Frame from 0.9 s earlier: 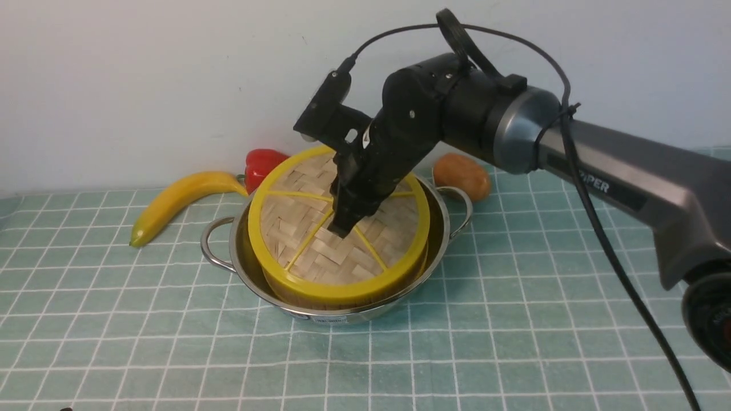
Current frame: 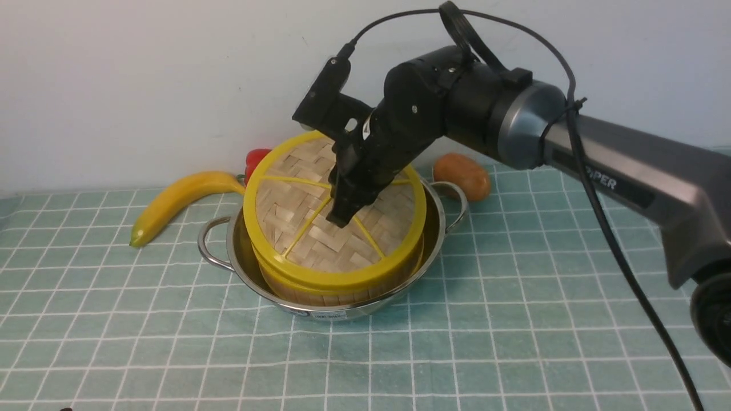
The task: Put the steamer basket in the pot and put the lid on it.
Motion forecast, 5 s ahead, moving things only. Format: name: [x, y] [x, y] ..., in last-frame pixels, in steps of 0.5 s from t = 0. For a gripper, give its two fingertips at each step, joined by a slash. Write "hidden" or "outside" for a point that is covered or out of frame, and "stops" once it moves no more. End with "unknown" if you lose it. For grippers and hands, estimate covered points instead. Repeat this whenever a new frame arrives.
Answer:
robot's right gripper: [339, 196]/[346, 185] [338, 194]/[344, 184] [332, 191]/[338, 181] [329, 199]/[336, 189] [320, 206]/[339, 176] [316, 137]/[334, 116] [343, 42]/[343, 41] [343, 62]/[344, 62] [648, 141]/[652, 140] outside outside

